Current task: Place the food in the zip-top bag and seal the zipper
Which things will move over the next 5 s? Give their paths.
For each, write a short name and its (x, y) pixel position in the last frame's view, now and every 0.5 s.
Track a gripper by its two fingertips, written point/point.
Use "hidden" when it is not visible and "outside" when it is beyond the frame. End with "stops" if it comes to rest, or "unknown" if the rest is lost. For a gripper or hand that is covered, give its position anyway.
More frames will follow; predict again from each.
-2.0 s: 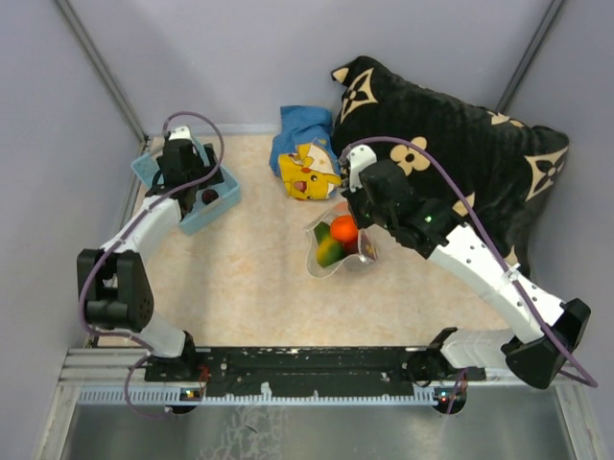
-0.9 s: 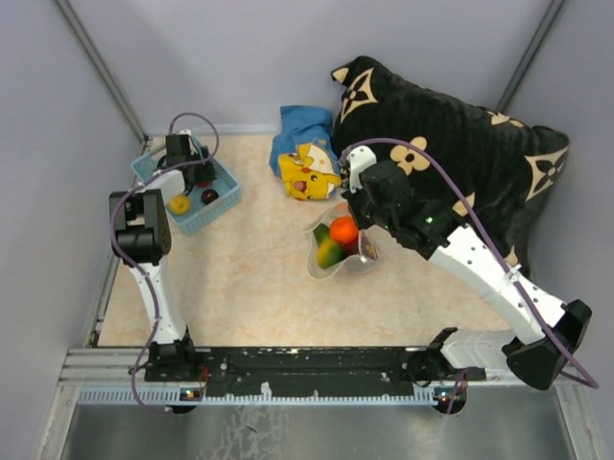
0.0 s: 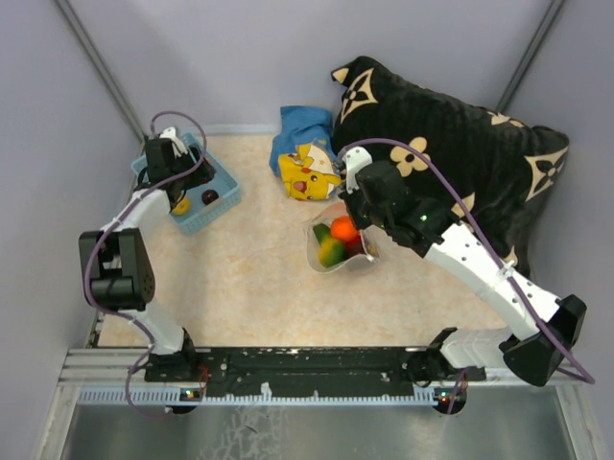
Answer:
clear zip-top bag: (342, 240) (342, 240) (342, 240) (342, 240) (342, 240) (342, 239) (342, 238) (342, 238) (340, 237) (338, 237) (319, 242)
red-orange pear: hidden (217, 164) (259, 188) (285, 216) (316, 231) (332, 234) (332, 238) (327, 248) stops
orange: (344, 228) (344, 228) (344, 228) (344, 228) (344, 228) (346, 228) (346, 227) (346, 226) (346, 227) (345, 228) (310, 237)
green-yellow mango: (332, 251) (332, 251) (332, 251) (332, 251) (333, 252) (333, 252) (333, 249) (333, 245) (332, 242) (330, 242) (300, 249)
red apple: (354, 246) (354, 246) (354, 246) (354, 246) (354, 246) (354, 246) (353, 246) (353, 246) (351, 247) (350, 247) (299, 270)
dark brown round fruit: (368, 250) (368, 250) (368, 250) (368, 250) (368, 250) (368, 250) (367, 250) (365, 251) (363, 252) (360, 253) (326, 269)
robot's left gripper: (196, 176)/(214, 169) (210, 175)/(228, 171) (254, 193)/(272, 200) (283, 215)/(297, 232) (319, 231)/(329, 255) (325, 223)/(336, 246) (318, 214)/(335, 239) (300, 212)/(321, 233) (286, 248)/(304, 257) (305, 249)/(305, 249) (310, 224)/(310, 224)

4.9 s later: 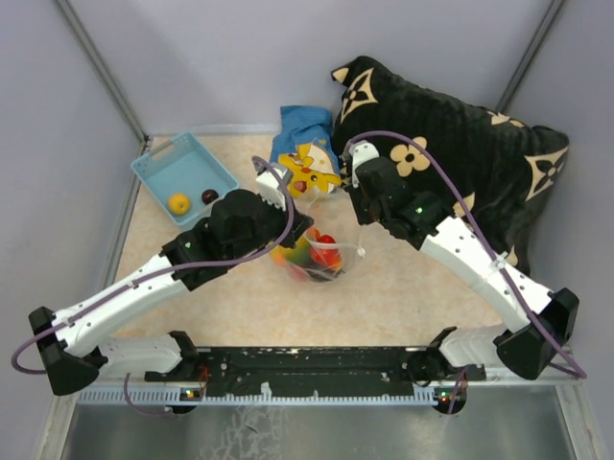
clear zip-top bag: (318, 242) (323, 239) (328, 235) (333, 233) (340, 233) (342, 233) stops
red-orange pear: (325, 251) (329, 254) (332, 255) (336, 253) (344, 251) (346, 251) stops
yellow round fruit: (178, 203) (178, 203) (178, 203) hidden hidden hidden (178, 203) (182, 204) (187, 200) (204, 195) (222, 189)
orange: (307, 238) (321, 234) (333, 230) (340, 228) (349, 227) stops
green-yellow mango: (298, 250) (309, 245) (317, 240) (323, 240) (333, 243) (335, 244) stops
dark green avocado: hidden hidden (309, 224) (317, 223) (328, 225) stops
dark brown round fruit: (323, 270) (335, 264) (345, 257) (354, 253) (367, 250) (370, 249) stops
robot's left gripper: (313, 221)/(313, 221) (304, 232)/(304, 232) (301, 228)/(301, 228) (291, 217)/(303, 222) (230, 189)/(253, 190) (190, 186)/(216, 183) (174, 190)/(199, 186) (172, 207)/(197, 204) (177, 206)/(197, 203) (179, 183)/(200, 180) (222, 182)/(243, 185)

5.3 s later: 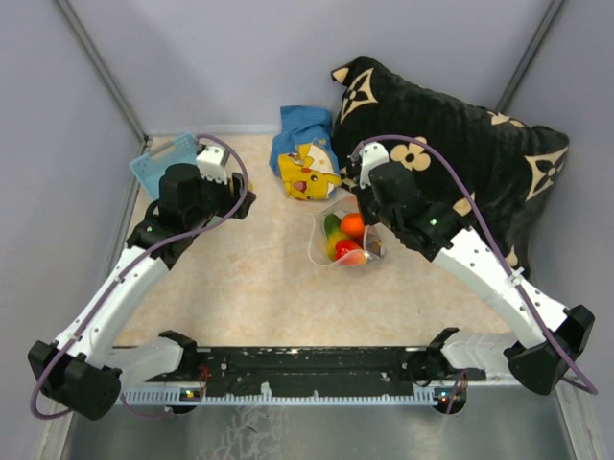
yellow round fruit: (231, 186) (288, 210) (327, 224) (336, 220) stops
dark green avocado: (332, 225) (332, 225) (332, 225) hidden hidden hidden (342, 217) stops
robot's left gripper: (234, 190)/(255, 195) (285, 212)/(303, 225) (325, 223)/(340, 241) (328, 212)/(345, 229) (323, 205)/(346, 222) (315, 203)/(340, 218) (259, 191)/(287, 198) (195, 200)/(222, 197) (187, 196)/(211, 189) (195, 203)/(215, 196) (202, 204)/(215, 199)

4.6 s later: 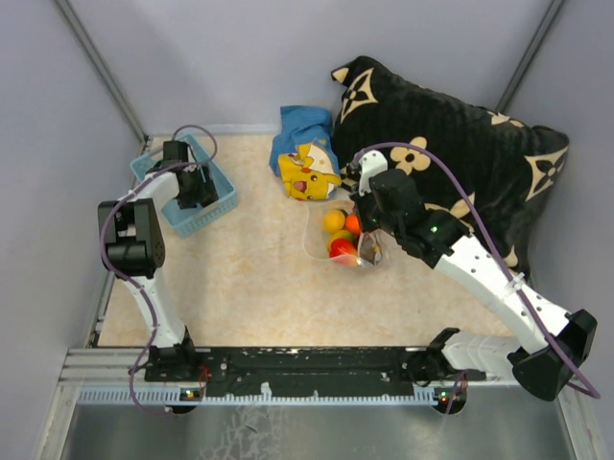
dark purple plum: (209, 198) (211, 194) (213, 191) (224, 191) (265, 203) (305, 213) (333, 221) (342, 227) (345, 228) (345, 229) (339, 229)
robot's left gripper: (197, 205)/(216, 199) (202, 204)/(215, 199) (197, 193)/(211, 188) (217, 193)/(232, 190) (261, 206)/(274, 208) (306, 218)/(319, 226) (331, 219)/(344, 229) (334, 210)/(354, 222) (310, 214)/(332, 225) (292, 243)/(313, 248) (306, 243)/(306, 243)

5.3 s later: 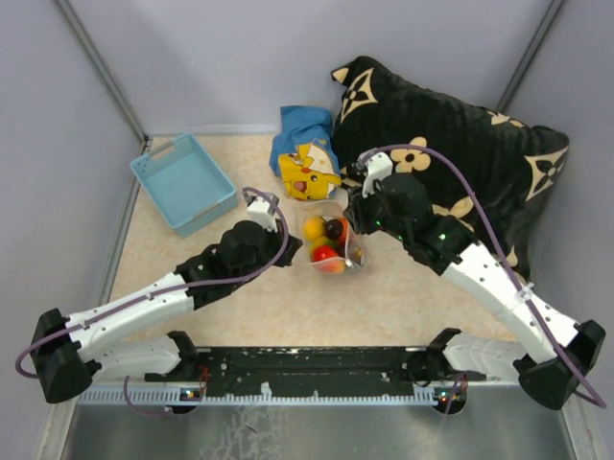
clear zip-top bag: (331, 239) (321, 237) (317, 237) (315, 236) (315, 236) (317, 236) (318, 236) (318, 237) (318, 243) (316, 245) (315, 252)
yellow round fruit: (315, 228) (305, 229) (298, 230) (294, 232) (295, 234) (297, 237) (300, 240) (299, 243) (298, 241) (297, 240) (295, 249)
dark purple plum: (333, 229) (325, 228) (319, 229) (316, 228) hidden hidden hidden hidden hidden hidden hidden
orange: (339, 230) (332, 232) (327, 233) (325, 234) (325, 234) (327, 235) hidden hidden hidden hidden hidden
green-yellow mango: (322, 247) (315, 247) (310, 247) (308, 247) hidden hidden hidden hidden (311, 260) (309, 262) (308, 264)
dark brown round fruit: (353, 253) (344, 255) (339, 257) (336, 260) hidden hidden hidden hidden (341, 264) (336, 264) (336, 264)
robot's left gripper: (301, 241)/(301, 241) (295, 238)/(295, 238) (292, 237)/(292, 237) (291, 236)/(291, 236) (285, 229)/(294, 232) (319, 215)/(328, 241) (355, 240)/(350, 261) (353, 249)/(352, 254) (341, 241)/(341, 243) (339, 243)/(338, 244) (332, 242)/(332, 244)
robot's right gripper: (345, 212)/(355, 207) (352, 251)/(367, 237) (347, 272)/(359, 256) (339, 257)/(346, 247) (345, 248)/(345, 247) (348, 246)/(349, 246) (348, 247)/(349, 246) (349, 248)/(350, 247) (352, 248)/(353, 247) (336, 252)/(345, 236) (345, 242)/(346, 242)

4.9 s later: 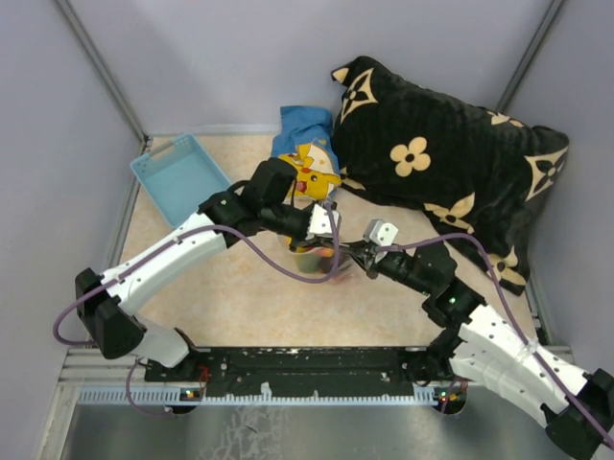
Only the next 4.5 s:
clear zip-top bag: (316, 248) (314, 267) (313, 265) (322, 264) (337, 256) (333, 251) (327, 237) (317, 222) (315, 218) (315, 217)
red-orange pear: (319, 250) (318, 255) (318, 256) (328, 253) (345, 241) (341, 235) (328, 217) (318, 203) (315, 198) (314, 195)
yellow round fruit: (297, 243) (286, 269) (288, 270) (300, 275) (316, 266) (311, 258) (305, 251) (301, 241) (298, 237) (296, 235)
dark purple plum: hidden (296, 252) (297, 254) (304, 255) (322, 246) (319, 239) (312, 229) (301, 222) (297, 219) (295, 218)
green-yellow mango: (308, 262) (307, 275) (309, 275) (323, 276) (340, 265) (335, 259) (328, 245) (321, 228) (316, 220) (314, 215)
dark green avocado: hidden hidden hidden hidden hidden hidden (309, 267) (306, 262) (305, 257) (304, 254)
red apple: (337, 272) (331, 284) (330, 279) (343, 276) (360, 268) (355, 263) (350, 257) (346, 244) (344, 238) (342, 236)
dark brown round fruit: (335, 264) (340, 268) (340, 267) (350, 265) (364, 257) (360, 250) (349, 232) (339, 217) (336, 212) (335, 211)
robot's left gripper: (336, 243)/(336, 245) (315, 238)/(315, 239) (316, 243)/(316, 244) (305, 245)/(305, 246) (281, 243)/(282, 244) (274, 238)/(275, 239) (267, 240)/(268, 240) (243, 235)/(253, 236) (191, 225)/(223, 229) (173, 227)/(208, 228)
robot's right gripper: (341, 244)/(341, 243) (353, 244)/(354, 243) (324, 251)/(332, 231) (339, 239)/(340, 238) (362, 227)/(363, 226) (365, 225)/(366, 225) (359, 217)/(386, 207) (399, 222)/(430, 219) (433, 232)/(466, 235) (441, 237)/(474, 242)

